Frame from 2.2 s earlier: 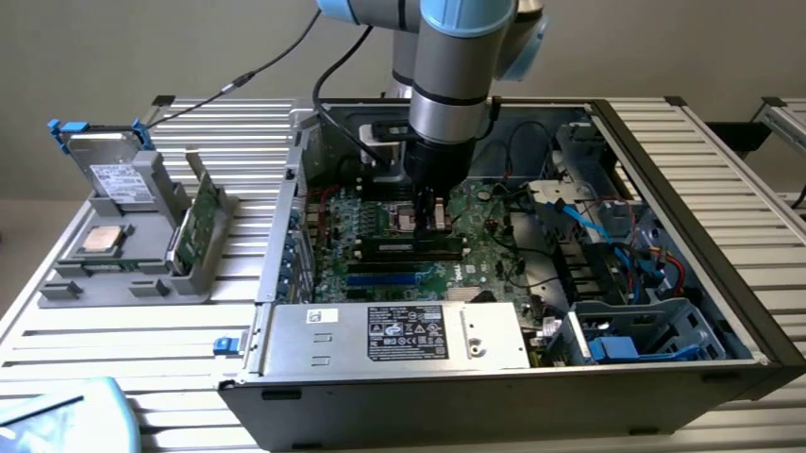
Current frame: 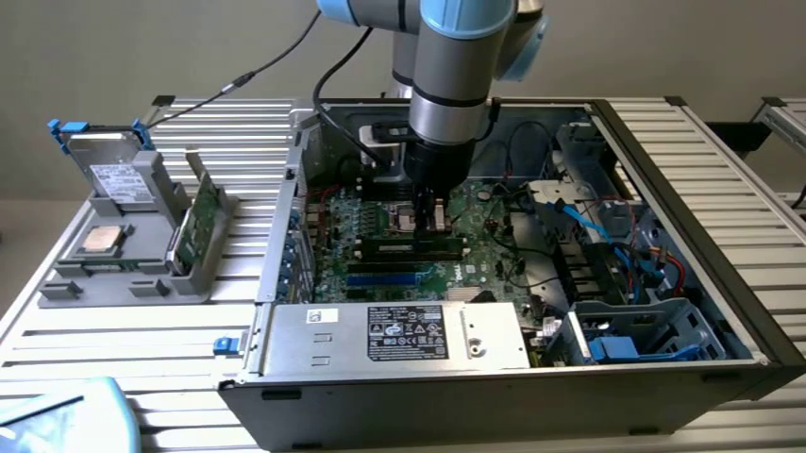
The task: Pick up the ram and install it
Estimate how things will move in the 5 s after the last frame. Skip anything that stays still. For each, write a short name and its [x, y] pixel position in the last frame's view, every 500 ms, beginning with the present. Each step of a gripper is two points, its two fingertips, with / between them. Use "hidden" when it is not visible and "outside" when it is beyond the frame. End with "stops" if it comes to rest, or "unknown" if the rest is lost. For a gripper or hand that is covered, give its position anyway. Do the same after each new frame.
gripper: [420, 244]/[420, 246] [418, 239]/[422, 251] [417, 234]/[422, 254] [414, 227]/[420, 250] [413, 224]/[418, 246] [414, 229]/[417, 242] [415, 235]/[415, 236] [415, 235]/[415, 236] [415, 235]/[415, 236] [418, 235]/[418, 236] [433, 235]/[433, 235]

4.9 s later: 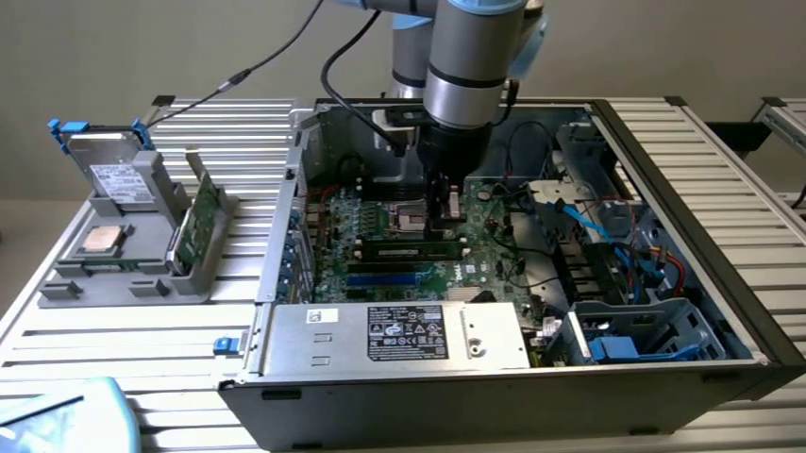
gripper: [430, 235]/[430, 235] [439, 235]/[439, 235] [438, 239]/[439, 240] [438, 242]/[438, 242] [437, 237]/[437, 237] [428, 236]/[428, 237] [416, 237]/[416, 237] stops

